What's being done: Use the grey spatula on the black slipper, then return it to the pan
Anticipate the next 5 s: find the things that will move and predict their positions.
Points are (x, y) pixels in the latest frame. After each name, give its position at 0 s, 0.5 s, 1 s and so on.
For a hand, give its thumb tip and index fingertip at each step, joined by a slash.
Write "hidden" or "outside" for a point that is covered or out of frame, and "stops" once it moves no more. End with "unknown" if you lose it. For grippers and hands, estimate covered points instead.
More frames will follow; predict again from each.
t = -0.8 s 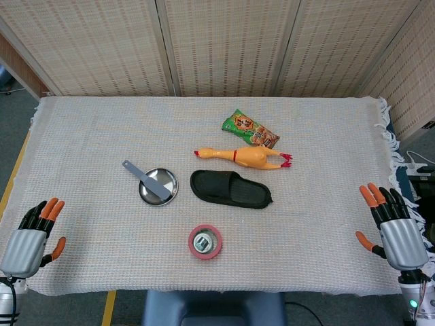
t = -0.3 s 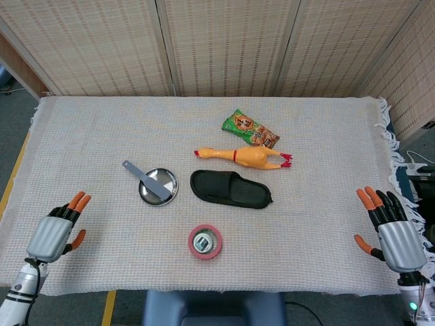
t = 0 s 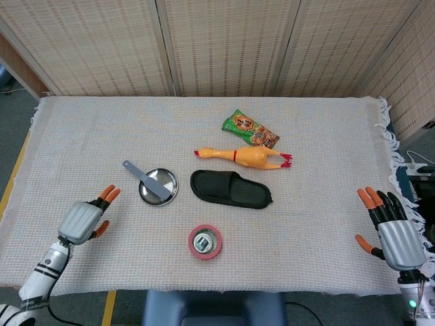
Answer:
grey spatula-shaped brush: (148, 181) (148, 181) (148, 181) (147, 182) (144, 183) (142, 185) (139, 179) (150, 173) (164, 176) (182, 177) (196, 180)
left robot hand: (107, 221)/(119, 190) (134, 204)/(152, 180) (144, 201)/(161, 178) (149, 199)/(164, 179) (147, 198)/(158, 180) (147, 197)/(156, 181) (145, 190)/(155, 174) (155, 184)/(165, 167) (171, 186)/(180, 170) (188, 189)/(198, 172) (203, 193)/(213, 176)
right robot hand: (357, 236)/(360, 190) (359, 239)/(360, 192) (357, 241)/(357, 194) (356, 243)/(354, 196) (355, 243)/(353, 197) (352, 241)/(349, 195) (314, 223)/(297, 190) (285, 217)/(264, 193) (281, 219)/(259, 196) stops

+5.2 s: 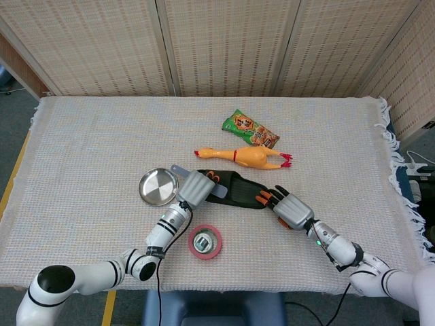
grey spatula-shaped brush: (200, 182) (192, 176) (202, 180) (196, 176) (201, 179) (194, 177) (162, 174) (132, 181) (130, 185) (130, 191) (130, 191)
left robot hand: (208, 194)/(218, 178) (200, 189)/(209, 173) (211, 194)/(221, 178) (205, 190)/(214, 173) (209, 194)/(220, 177) (204, 193)/(214, 177) (175, 188)/(183, 172) (148, 194)/(153, 178) (149, 194)/(154, 174) (158, 194)/(167, 173) (122, 214)/(126, 184)
right robot hand: (279, 219)/(256, 197) (281, 218)/(258, 196) (281, 219)/(258, 197) (283, 219)/(260, 197) (283, 218)/(261, 196) (285, 217)/(262, 195) (285, 216)/(263, 193) (285, 214)/(263, 190) (294, 202)/(272, 172) (303, 202)/(282, 170) (332, 217)/(320, 179)

